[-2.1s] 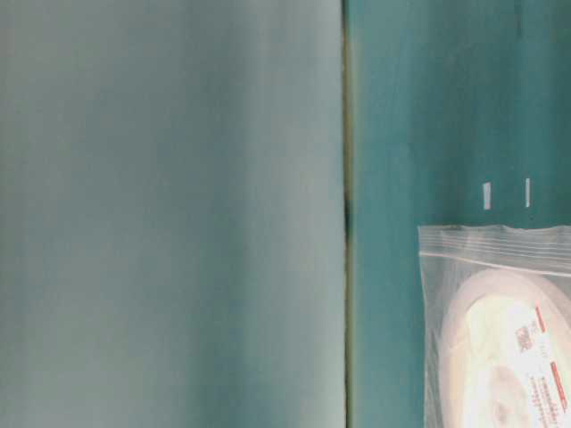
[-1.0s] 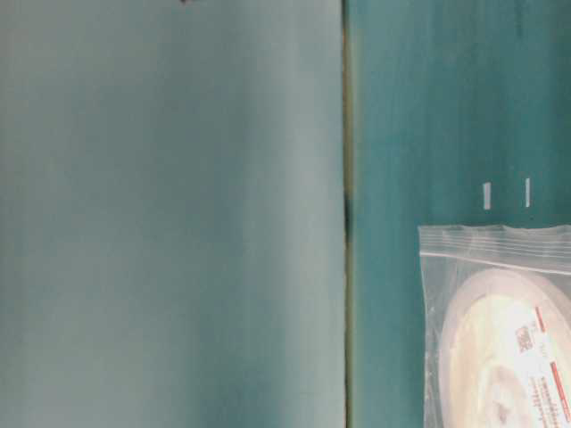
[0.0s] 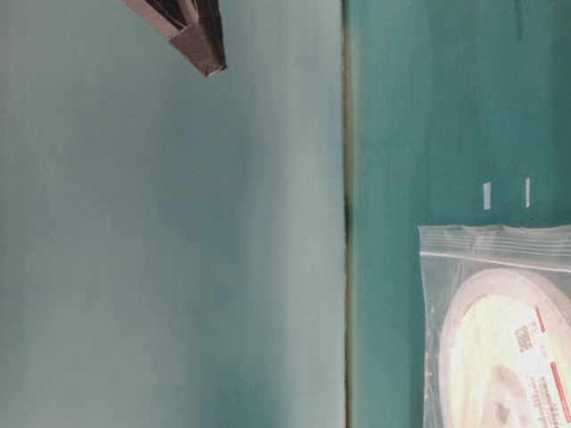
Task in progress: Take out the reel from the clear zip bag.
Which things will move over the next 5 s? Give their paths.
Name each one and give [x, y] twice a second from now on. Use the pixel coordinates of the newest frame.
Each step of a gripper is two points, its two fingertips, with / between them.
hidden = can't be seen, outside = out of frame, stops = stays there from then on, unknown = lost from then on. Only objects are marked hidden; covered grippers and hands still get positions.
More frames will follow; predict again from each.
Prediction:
white plastic component reel: [509, 399] [509, 399] [509, 399] [509, 398] [509, 388] stops
black robot gripper: [217, 71]/[219, 68] [218, 72]/[220, 68] [219, 72]/[221, 68] [219, 72]/[221, 68] [219, 72]/[221, 68] [236, 72]/[240, 67] [283, 71]/[289, 65] [350, 168]/[386, 128] [466, 217]/[482, 172] [470, 274]/[490, 231] [472, 287]/[495, 246]

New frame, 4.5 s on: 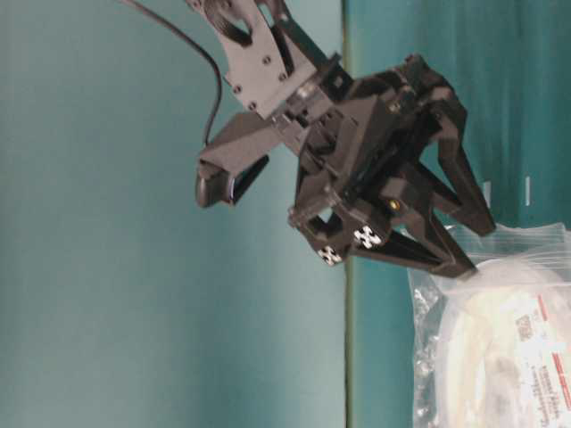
white plastic component reel: [507, 391] [507, 391] [508, 392] [512, 399] [512, 396] [510, 383] [510, 355] [510, 320] [510, 298] [507, 256] [508, 219]
black robot gripper: [470, 274]/[490, 231] [472, 287]/[495, 246] [475, 298]/[500, 260] [481, 298]/[499, 271] [479, 286]/[487, 272] [478, 272]/[484, 258] [479, 244]/[484, 228] [478, 210]/[481, 192] [475, 189]/[478, 170] [468, 147]/[471, 131] [470, 111]/[474, 95]

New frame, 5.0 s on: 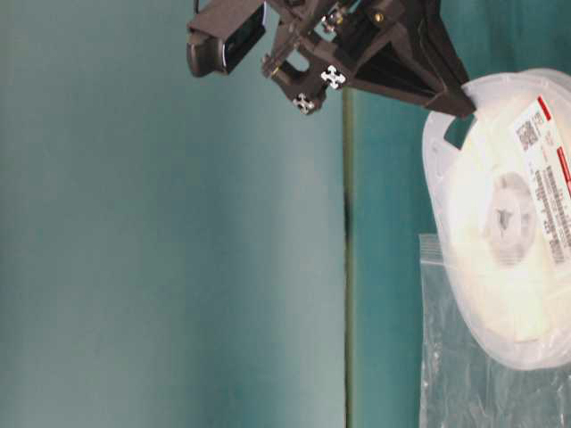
white plastic component reel: [508, 219] [507, 181] [506, 143] [503, 109] [501, 87] [500, 73] [503, 66] [512, 66] [515, 73] stops
black robot gripper: [470, 111]/[474, 95] [467, 74]/[470, 58] [464, 36]/[467, 22] [462, 14]/[465, 0] outside outside outside outside outside outside outside

